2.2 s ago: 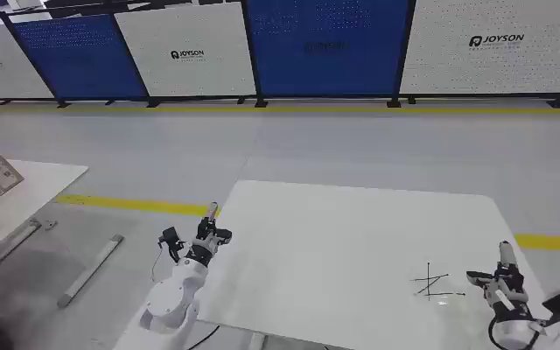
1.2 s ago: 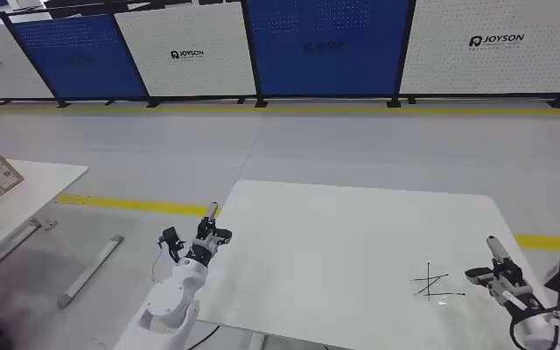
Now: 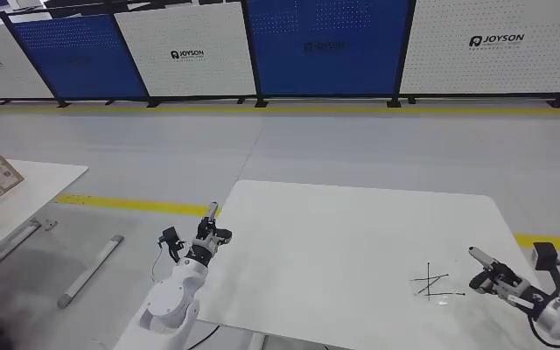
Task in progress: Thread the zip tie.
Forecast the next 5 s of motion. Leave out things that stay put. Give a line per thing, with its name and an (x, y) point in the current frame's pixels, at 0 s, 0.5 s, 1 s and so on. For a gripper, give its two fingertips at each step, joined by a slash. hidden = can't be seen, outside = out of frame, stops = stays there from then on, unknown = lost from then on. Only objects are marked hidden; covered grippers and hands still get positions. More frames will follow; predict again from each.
robot's right gripper: (471, 249)/(472, 279) (496, 256)/(489, 280) (483, 274)/(483, 296) (465, 279)/(471, 299) (462, 279)/(469, 299) (462, 279)/(469, 299) (466, 283)/(471, 300) (457, 284)/(465, 303) (457, 285)/(464, 302) (453, 286)/(458, 299) (455, 289)/(458, 298)

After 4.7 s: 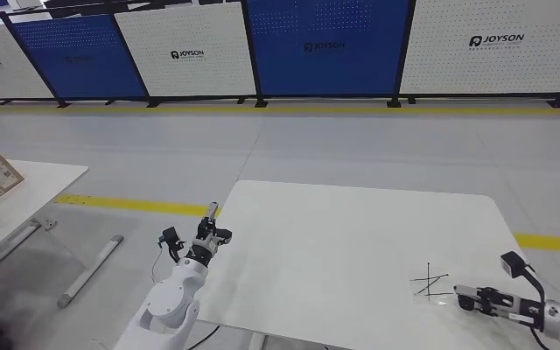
black zip tie: (444, 294) (444, 294) (443, 293) (448, 289) (450, 289) (442, 288) (433, 286) (427, 266) (419, 260) (411, 253) (406, 248)
robot's left gripper: (225, 230)/(215, 200) (225, 230)/(215, 200) (225, 230)/(215, 200) (225, 230)/(215, 200) (225, 230)/(215, 200) (225, 230)/(215, 200) (225, 230)/(215, 200) (225, 230)/(215, 200) (225, 230)/(215, 200) (225, 230)/(215, 200) (235, 221)/(222, 191)
robot's right gripper: (455, 288)/(459, 298) (454, 290)/(457, 296) (453, 291)/(453, 292) (460, 286)/(460, 286) (460, 287)/(460, 287) (463, 277)/(462, 277) (446, 287)/(446, 287) (438, 269)/(438, 269) (430, 263)/(430, 263) (417, 251)/(417, 251) (418, 251)/(418, 251)

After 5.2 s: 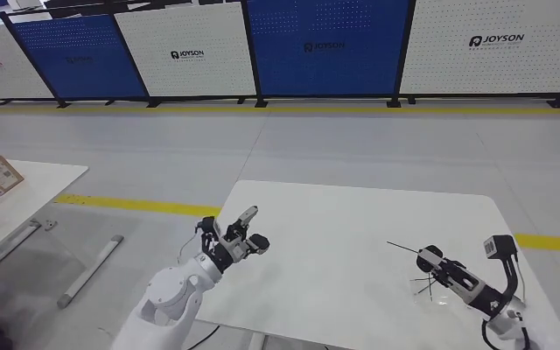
black zip tie: (406, 248) (406, 248) (406, 248) (386, 253) (366, 258) (350, 262) (340, 271) (334, 271) (329, 267) (324, 263) (320, 261)
robot's left gripper: (266, 238)/(256, 204) (277, 241)/(261, 204) (302, 270)/(292, 224) (300, 257)/(288, 217) (297, 252)/(289, 218) (301, 256)/(300, 228) (301, 256)/(300, 228) (301, 256)/(300, 228) (304, 257)/(302, 229) (316, 268)/(312, 238) (319, 265)/(318, 240)
robot's right gripper: (418, 251)/(418, 251) (418, 251)/(418, 251) (418, 251)/(418, 251) (383, 258)/(383, 258) (377, 259)/(377, 259) (355, 264)/(355, 264) (346, 274)/(346, 274) (345, 275)/(345, 275) (330, 261)/(330, 261) stops

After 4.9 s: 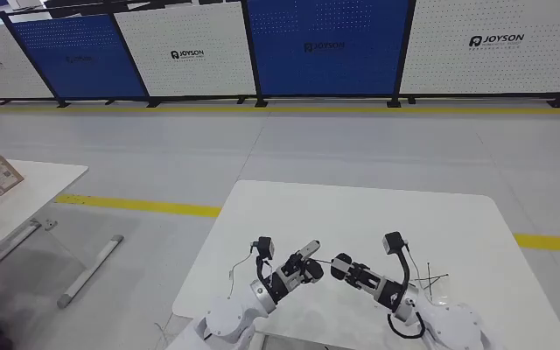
black zip tie: (320, 261) (320, 261) (320, 261) (320, 260) (320, 260) (320, 260) (320, 260) (319, 260) (321, 261) (327, 262) (334, 267)
robot's left gripper: (319, 264)/(318, 240) (320, 262)/(318, 239) (326, 257)/(326, 249) (325, 254)/(325, 254) (324, 262)/(324, 254) (325, 259)/(325, 259) (325, 259)/(326, 255) (325, 258)/(325, 258) (326, 261)/(326, 261) (329, 264)/(329, 264) (339, 264)/(339, 264)
robot's right gripper: (330, 261)/(330, 261) (330, 261)/(330, 261) (330, 261)/(330, 261) (330, 261)/(330, 261) (330, 261)/(330, 261) (330, 261)/(330, 261) (330, 261)/(330, 261) (330, 260)/(330, 261) (368, 260)/(360, 269) (379, 262)/(368, 272) (406, 283)/(390, 289)

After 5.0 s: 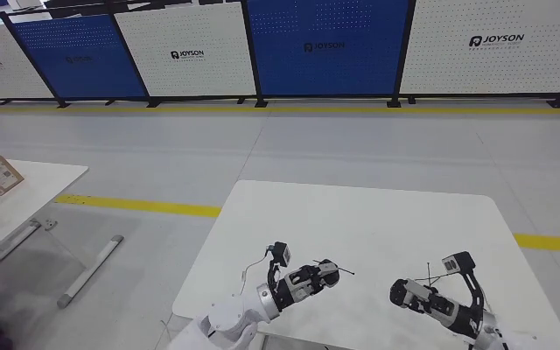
black zip tie: (334, 267) (336, 262) (318, 227) (299, 206) (315, 221) (324, 232) (322, 240) (320, 247) (319, 250) (318, 247) (317, 243)
robot's left gripper: (339, 264)/(339, 264) (341, 260)/(341, 260) (323, 223)/(322, 223) (302, 203)/(301, 203) (317, 211)/(316, 211) (330, 236)/(330, 236) (330, 236)/(330, 236) (323, 249)/(323, 249) (324, 249)/(324, 249) (312, 231)/(312, 231) (308, 228)/(308, 228)

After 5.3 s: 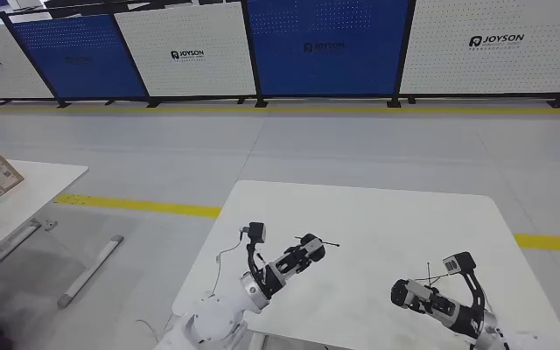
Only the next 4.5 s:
black zip tie: (317, 241) (323, 249) (325, 248) (325, 247) (324, 248) (326, 251) (328, 252) (329, 253) stops
robot's left gripper: (323, 239)/(323, 238) (329, 248)/(329, 248) (329, 248)/(329, 248) (326, 238)/(326, 238) (331, 247)/(331, 247) (331, 250)/(331, 250) (335, 246)/(335, 246) (334, 247)/(334, 247) (338, 252)/(338, 252) (338, 252)/(338, 252)

